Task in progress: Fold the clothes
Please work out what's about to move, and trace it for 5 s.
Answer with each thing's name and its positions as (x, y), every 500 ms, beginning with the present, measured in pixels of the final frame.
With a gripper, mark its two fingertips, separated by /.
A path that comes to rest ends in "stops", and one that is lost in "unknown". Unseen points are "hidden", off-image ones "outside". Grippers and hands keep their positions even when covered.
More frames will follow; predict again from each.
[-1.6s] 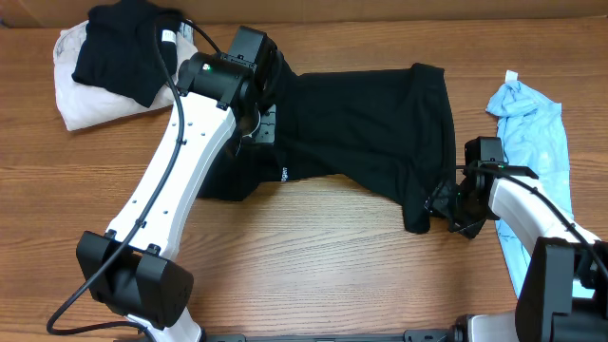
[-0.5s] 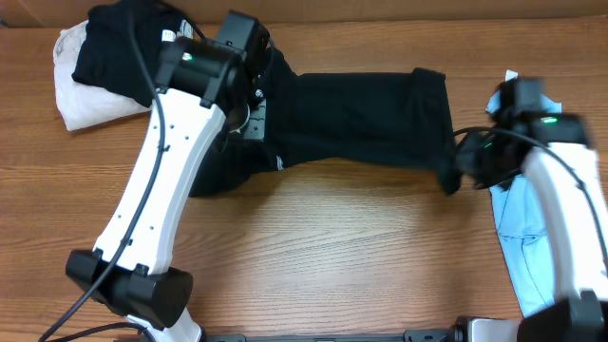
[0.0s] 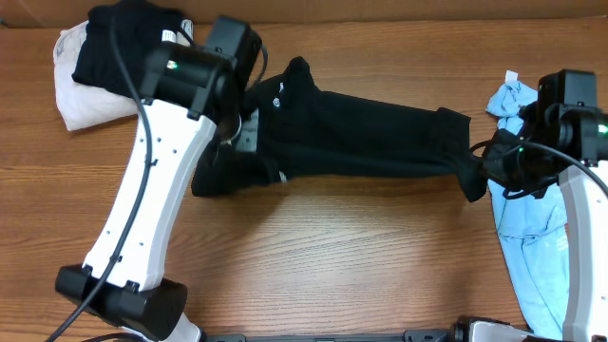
black t-shirt: (321, 136) (324, 141) (326, 146) stops
robot's left gripper: (229, 146)/(230, 146) (237, 168)/(238, 168) (242, 153)/(249, 152) (221, 149)/(267, 153) (232, 65)/(280, 75) (253, 100)/(290, 112) (275, 76)/(302, 87) (280, 90)/(292, 95) (277, 85)/(277, 85) (268, 63)/(268, 63) (263, 69)/(263, 69)
robot's right gripper: (487, 173)/(487, 173) (473, 169)/(473, 169) (459, 159)/(459, 159) (452, 156)/(466, 164) (465, 74)/(503, 90) (465, 76)/(502, 90) (458, 83)/(491, 95) (458, 82)/(490, 94) (457, 81)/(489, 92) (444, 101)/(473, 110) (442, 114)/(463, 120)

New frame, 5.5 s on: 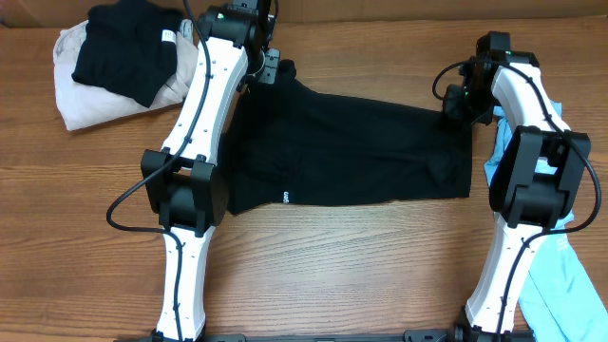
black t-shirt: (327, 147) (326, 145) (321, 160) (320, 161) (320, 161) (321, 162) (320, 163) (317, 163) stops
robot's left gripper: (256, 76)/(256, 76) (246, 72)/(246, 72) (237, 134)/(237, 134) (221, 178)/(252, 183) (212, 104)/(262, 108) (184, 44)/(242, 40) (178, 40)/(236, 35) (180, 43)/(237, 38) (183, 48)/(239, 43) (198, 77)/(250, 80) (206, 136)/(252, 138)
robot's right gripper: (451, 121)/(451, 121) (462, 103)/(462, 103) (450, 145)/(450, 145) (439, 161)/(461, 171) (443, 140)/(474, 154) (436, 154)/(457, 163) (468, 159)/(469, 159) (419, 139)/(421, 140) (334, 159)/(363, 157) (351, 135)/(388, 137) (369, 128)/(409, 131)

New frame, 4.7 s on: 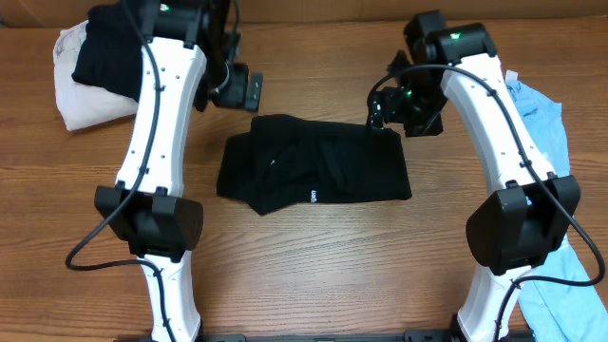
black t-shirt: (313, 163) (313, 163) (313, 163) (314, 163) (314, 162) (310, 160) (302, 160) stops
robot's left gripper: (206, 107)/(255, 111) (201, 147)/(246, 147) (212, 177)/(251, 178) (226, 169)/(245, 170) (233, 191)/(233, 191) (218, 136)/(218, 136) (211, 103)/(211, 103) (214, 105)/(251, 114) (201, 148)/(240, 153) (206, 152)/(240, 157) (215, 156)/(238, 159)
robot's right gripper: (369, 131)/(407, 135) (370, 128)/(409, 131) (374, 130)/(414, 132) (374, 130)/(415, 132) (378, 125)/(411, 126) (383, 128)/(383, 128) (370, 157)/(370, 157) (367, 160)/(368, 160) (367, 162)/(369, 162) (368, 166)/(371, 167) (368, 167)/(371, 168)

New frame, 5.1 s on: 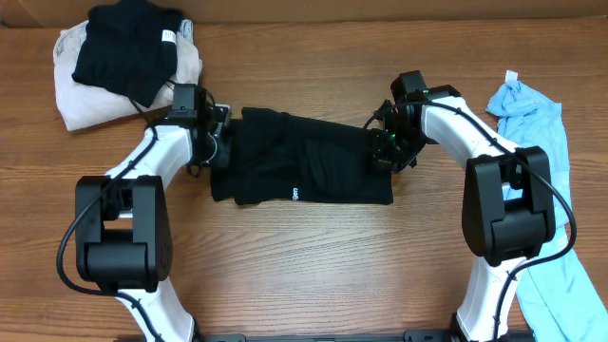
black t-shirt: (299, 160) (299, 160) (299, 160) (299, 160) (299, 160) (299, 160) (298, 163) (281, 155) (274, 147) (299, 153) (323, 152)
robot's left gripper: (221, 157)/(228, 158) (218, 158)/(218, 158) (206, 116)/(237, 118) (197, 145)/(237, 144) (207, 156)/(238, 157) (222, 155)/(236, 156) (230, 170)/(230, 170) (208, 116)/(208, 116) (207, 108)/(208, 108) (315, 108)/(315, 108) (368, 154)/(369, 154)
robot's right gripper: (368, 167)/(371, 168) (370, 171)/(372, 171) (367, 171)/(374, 172) (361, 169)/(377, 172) (361, 169)/(377, 172) (362, 170)/(378, 172) (362, 171)/(378, 173) (361, 166)/(376, 169) (366, 147)/(382, 150) (427, 121)/(442, 130) (445, 120)/(461, 129)

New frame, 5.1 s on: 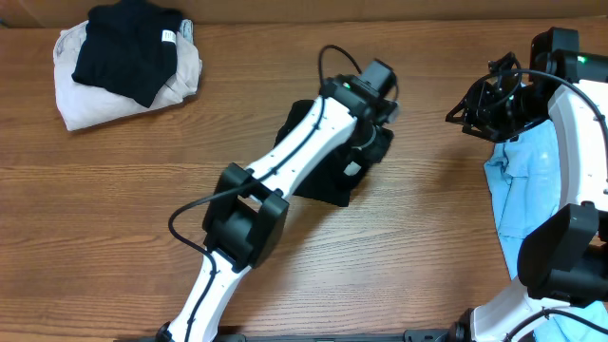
black t-shirt: (328, 152) (324, 152) (322, 152) (321, 152) (318, 150) (265, 126) (171, 70) (106, 39) (113, 35) (123, 38) (128, 41)
robot's left gripper: (372, 157)/(383, 161) (340, 130)/(381, 149) (325, 154)/(360, 179) (324, 163)/(354, 191) (332, 172)/(333, 173) (291, 123)/(293, 124) (194, 36)/(195, 37) outside (124, 42)/(129, 45) (171, 27)/(213, 43) outside

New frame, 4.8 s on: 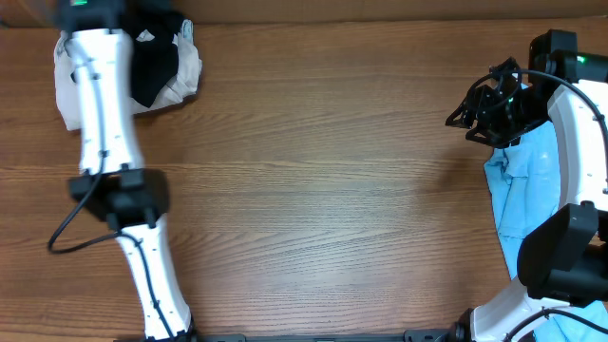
robot's left gripper: outside (85, 59)/(127, 46) (87, 75)/(130, 62) (35, 27)/(96, 12) (43, 33)/(102, 18) (43, 33)/(102, 18) (43, 33)/(102, 18) (43, 34)/(102, 19) (43, 34)/(102, 19) (43, 34)/(102, 19) (61, 36)/(120, 23)
robot's right gripper: (447, 124)/(466, 136) (447, 125)/(466, 137) (446, 120)/(472, 136) (484, 70)/(528, 83) (523, 114)/(592, 123) (542, 110)/outside (455, 141)/(522, 118) (413, 203)/(463, 183) (410, 206)/(458, 188) stops

